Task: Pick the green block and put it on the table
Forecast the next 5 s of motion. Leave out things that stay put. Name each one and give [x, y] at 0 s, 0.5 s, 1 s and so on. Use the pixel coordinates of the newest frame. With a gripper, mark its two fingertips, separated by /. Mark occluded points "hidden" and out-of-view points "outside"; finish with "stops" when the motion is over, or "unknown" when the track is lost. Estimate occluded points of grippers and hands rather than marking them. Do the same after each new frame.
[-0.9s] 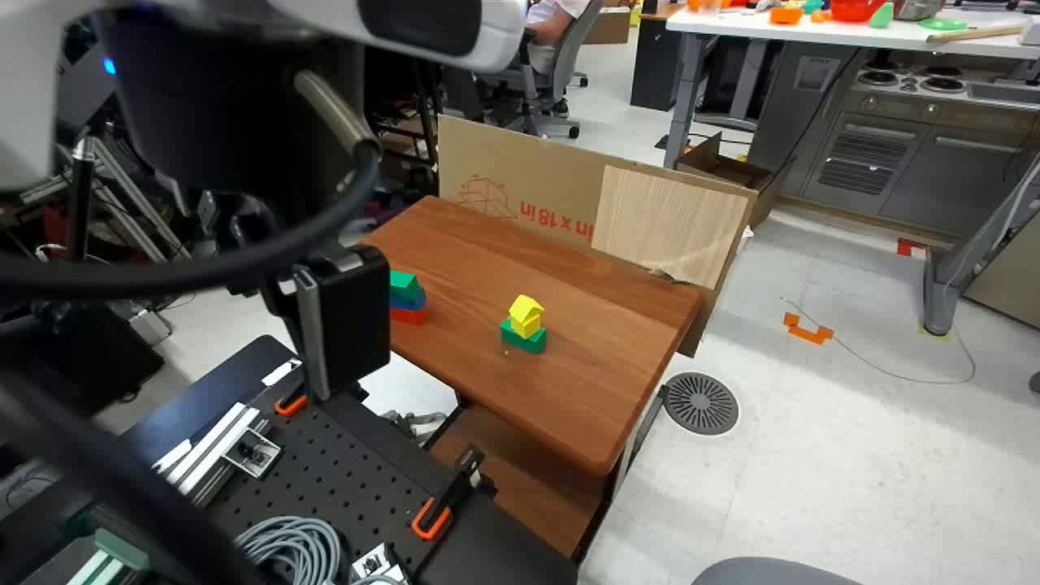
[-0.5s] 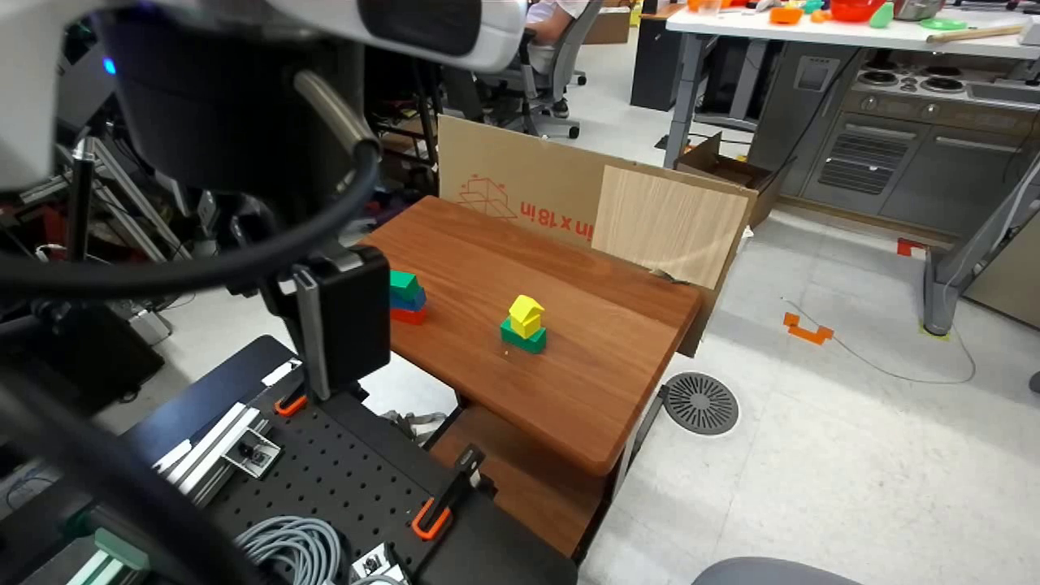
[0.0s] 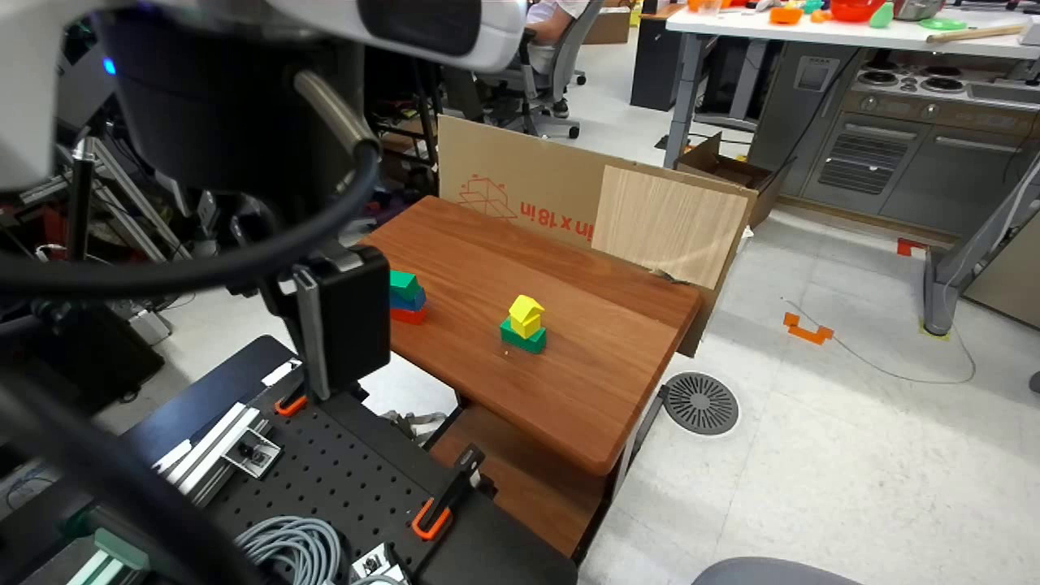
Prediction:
gripper: [327, 392]/[253, 295] [327, 392]/[253, 295] [327, 392]/[253, 295] [327, 392]/[253, 295] [371, 358]/[300, 278] [401, 297]/[344, 250] [399, 281]/[344, 251] [405, 281]/[351, 259] [413, 276]/[361, 260] [422, 279]/[369, 268] [422, 284]/[375, 276]

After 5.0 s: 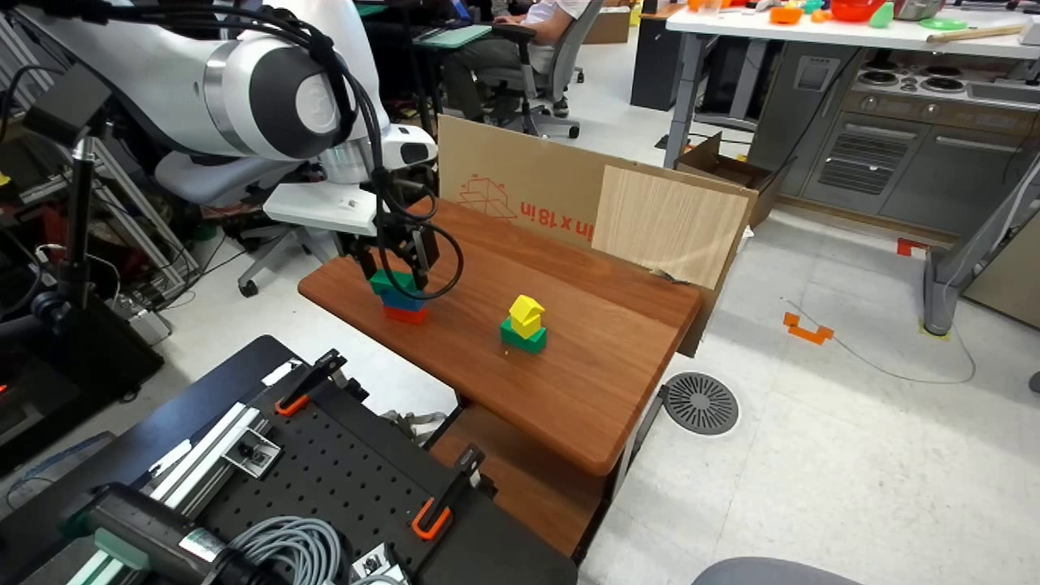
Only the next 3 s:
green arch block: [395, 284] [401, 276] [423, 244] [459, 242] [473, 265] stops
gripper: [422, 284]/[375, 276] [421, 284]/[386, 278] [444, 248]/[410, 242] [478, 245]/[447, 237] [490, 273]/[463, 264] [496, 269]/[466, 259] [500, 256]/[462, 242]

